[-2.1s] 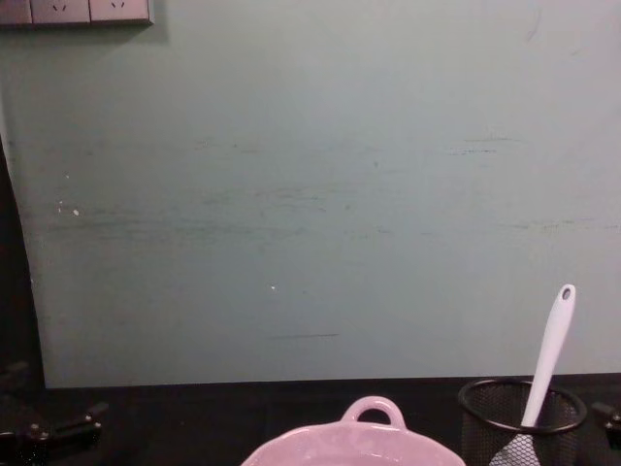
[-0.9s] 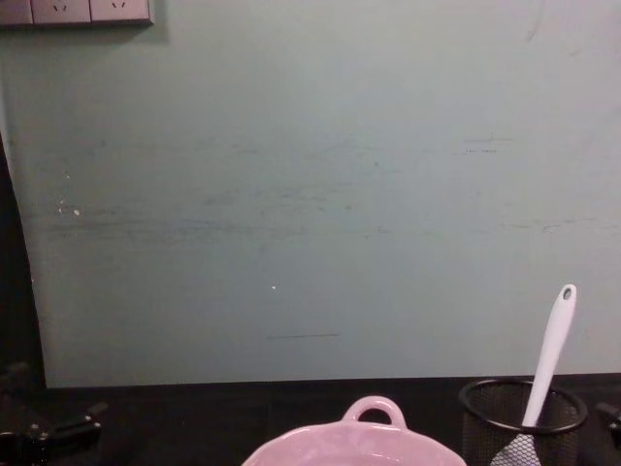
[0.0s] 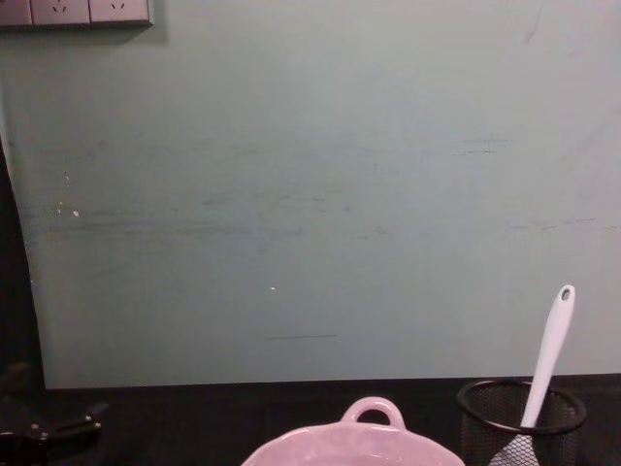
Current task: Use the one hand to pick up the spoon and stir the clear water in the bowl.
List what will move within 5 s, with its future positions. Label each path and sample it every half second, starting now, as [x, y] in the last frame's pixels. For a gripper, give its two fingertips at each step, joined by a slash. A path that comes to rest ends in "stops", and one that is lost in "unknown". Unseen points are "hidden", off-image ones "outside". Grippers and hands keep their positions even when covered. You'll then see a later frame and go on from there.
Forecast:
white spatula: [535, 406] [535, 406] [535, 406] [535, 406] [535, 406] [536, 399] [527, 365] [526, 317] [529, 301] [528, 290] [502, 250]
robot's right gripper: outside [574, 320]/outside [547, 298]/[600, 323] [529, 297]/[577, 324] [541, 303]/[566, 319] [554, 304]/[561, 308] [542, 264]/[549, 267] [522, 205]/[530, 205] [521, 192]/[530, 191] [521, 193]/[529, 192] [501, 132]/[510, 131]

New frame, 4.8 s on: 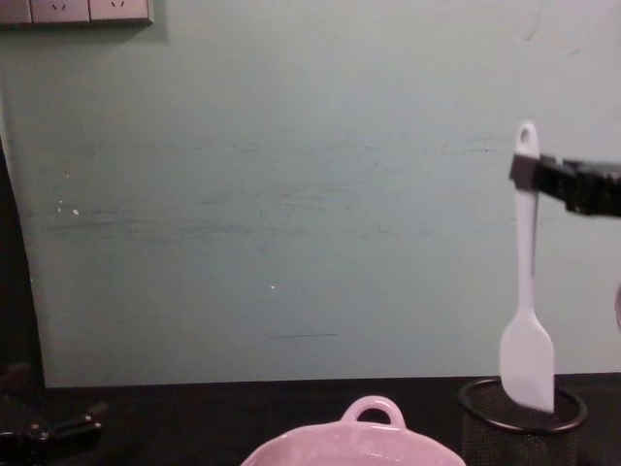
white spatula: [526, 273] [462, 247] [391, 305] [326, 361] [299, 381] [302, 377] [343, 369] [379, 373] [339, 388] [303, 378] [337, 362]
robot's right gripper: [518, 164]/[527, 163] [445, 123]/[454, 123] [369, 187]/[378, 186] [313, 257]/[322, 254] [285, 287]/[295, 283] [280, 282]/[289, 279] [324, 272]/[332, 269] [372, 274]/[381, 270] [328, 290]/[337, 286] [281, 273]/[291, 271] [324, 263]/[333, 261]

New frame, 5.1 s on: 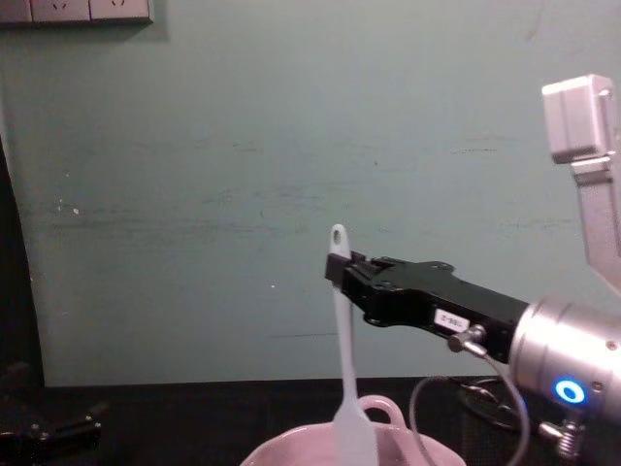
white spatula: [347, 359] [375, 371] [308, 388] [292, 375] [325, 373] [371, 375] [323, 396] [320, 383] [328, 361] [372, 369] [352, 390]
robot's right gripper: [335, 264]/[343, 261] [362, 268]/[371, 265] [294, 281]/[304, 278] [269, 274]/[279, 271] [319, 263]/[328, 260] [356, 277]/[364, 273] [310, 294]/[319, 290] [263, 284]/[273, 281] [316, 267]/[325, 264] [364, 270]/[373, 267] [337, 289]/[346, 285]

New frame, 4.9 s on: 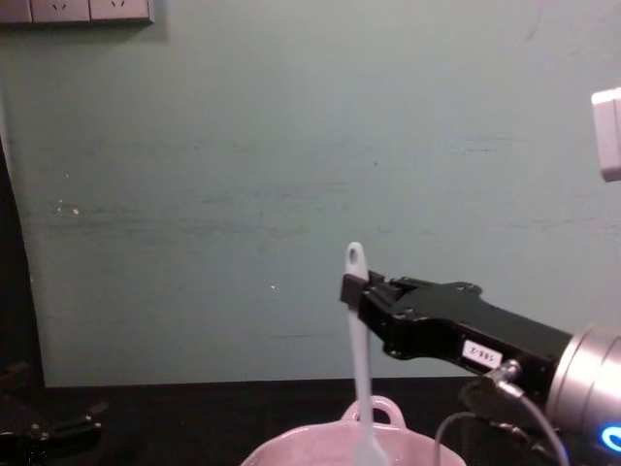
white spatula: [363, 390] [309, 388] [303, 377] [311, 379] [306, 394] [302, 408] [287, 394] [328, 377] [363, 388] [317, 411] [282, 392]
robot's right gripper: [349, 285]/[358, 282] [283, 290]/[293, 287] [279, 277]/[288, 274] [340, 275]/[349, 272] [363, 287]/[372, 283] [300, 309]/[310, 305] [260, 296]/[270, 292] [309, 280]/[319, 277] [356, 291]/[365, 287] [301, 306]/[311, 302] [263, 294]/[273, 291]

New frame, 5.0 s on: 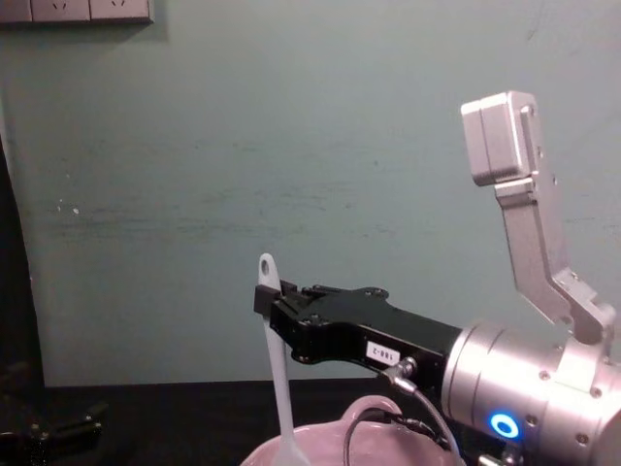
white spatula: [282, 392] [328, 377] [334, 373] [340, 369] [370, 334] [457, 267] [509, 250] [508, 308] [508, 367] [512, 393] [519, 398]
robot's right gripper: [263, 294]/[273, 291] [310, 284]/[319, 281] [362, 280]/[371, 277] [328, 282]/[338, 279] [359, 207]/[369, 205] [465, 109]/[474, 109] [533, 157]/[542, 157] [517, 242]/[526, 243] [514, 289]/[523, 291] [533, 305]/[543, 307] [552, 261]/[591, 271]

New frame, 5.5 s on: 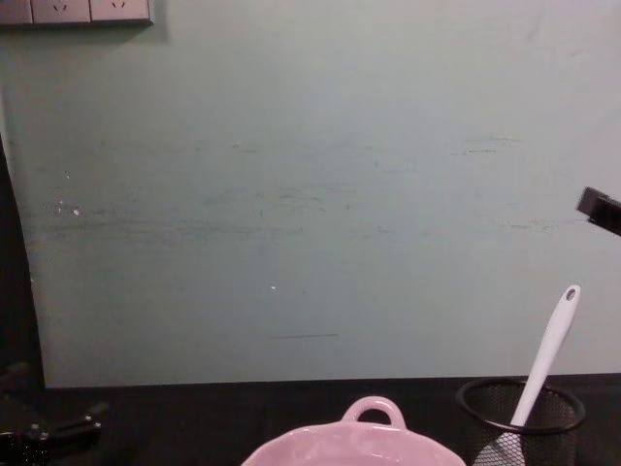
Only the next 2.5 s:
robot's right gripper: [591, 199]/outside outside [584, 377]/outside [583, 386]/outside stops

